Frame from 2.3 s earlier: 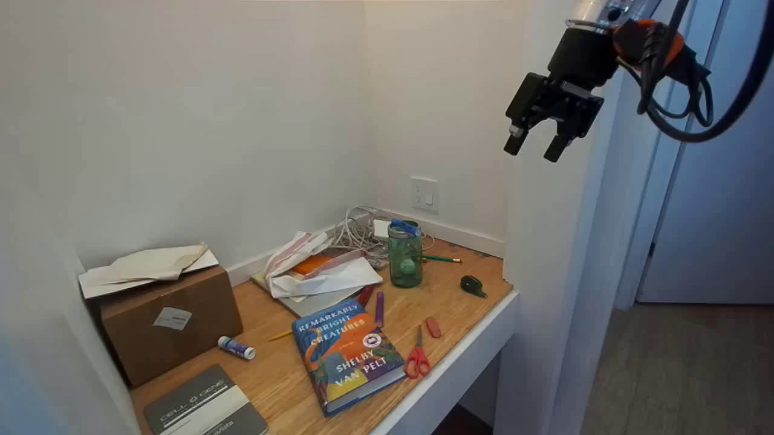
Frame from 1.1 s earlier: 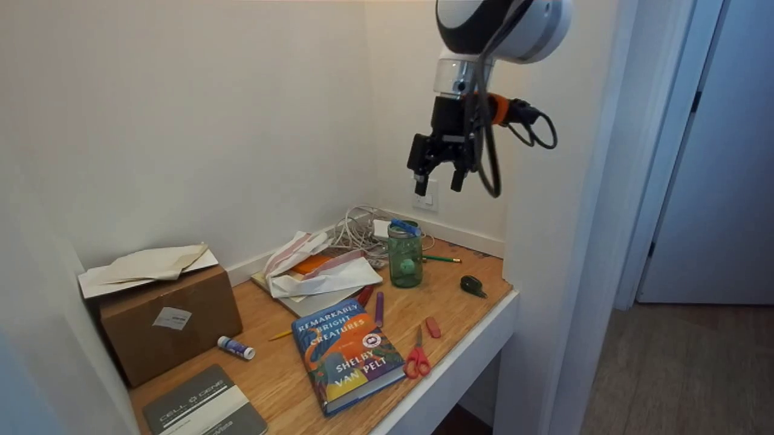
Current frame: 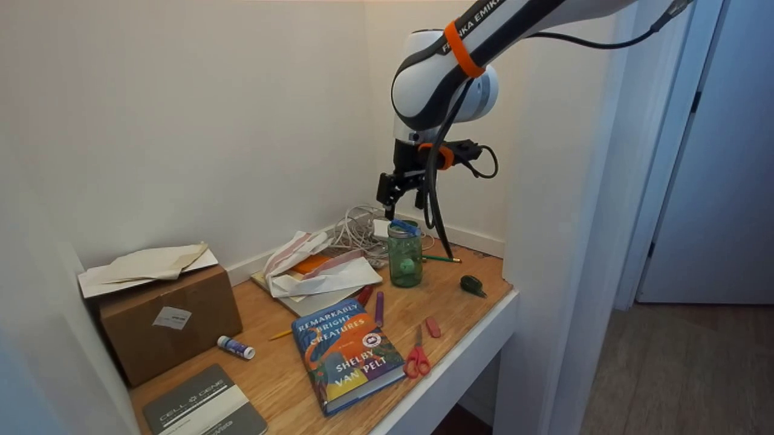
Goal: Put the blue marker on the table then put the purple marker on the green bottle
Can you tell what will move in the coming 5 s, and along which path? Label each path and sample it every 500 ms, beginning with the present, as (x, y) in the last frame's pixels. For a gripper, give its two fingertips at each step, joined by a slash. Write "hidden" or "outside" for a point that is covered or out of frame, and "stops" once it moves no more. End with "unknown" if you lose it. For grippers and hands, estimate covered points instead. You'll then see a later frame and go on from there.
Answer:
blue marker: (404, 226) (404, 226) (404, 226) (404, 226) (405, 226) (403, 222) (400, 218) (405, 225) (430, 255) (449, 282) (449, 302)
gripper: (419, 208)/(391, 218) (414, 211)/(387, 220) (413, 215)/(389, 223) (411, 219)/(393, 226) (407, 222)/(399, 225) (406, 222)/(401, 224) (401, 211)/(396, 212) (396, 220)/(390, 221) (426, 253)/(420, 254) (445, 278)/(440, 280) (443, 300)/(439, 302)

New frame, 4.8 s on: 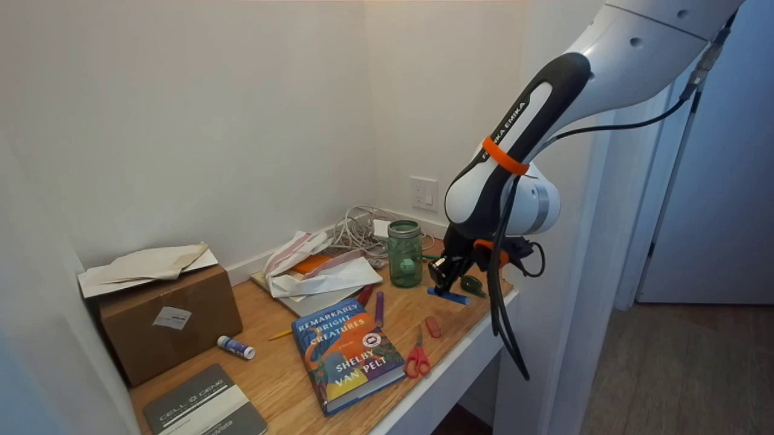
blue marker: (447, 295) (450, 311) (445, 314) stops
purple marker: (380, 309) (380, 309) (380, 309) (380, 309) (380, 309) (380, 309) (380, 309) (384, 303) (388, 296) (386, 253) (398, 222)
gripper: (443, 292)/(438, 294) (444, 306)/(439, 308) (441, 301)/(430, 307) (438, 289)/(412, 297) (420, 288)/(388, 294) (408, 297)/(375, 302) (398, 298)/(368, 303) (389, 301)/(377, 303) (387, 290)/(381, 291) (384, 249)/(377, 250) (396, 219)/(390, 221)

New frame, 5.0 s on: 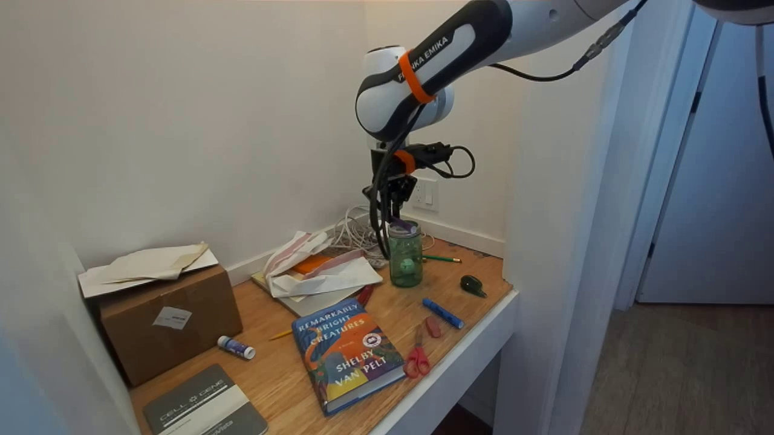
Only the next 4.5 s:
gripper: (396, 219)/(390, 221) (395, 224)/(390, 227) (392, 220)/(388, 222) (397, 219)/(392, 221) (398, 221)/(393, 224) (403, 217)/(389, 225) (408, 210)/(384, 223) (409, 203)/(385, 216) (410, 187)/(385, 198) (425, 179)/(398, 189)

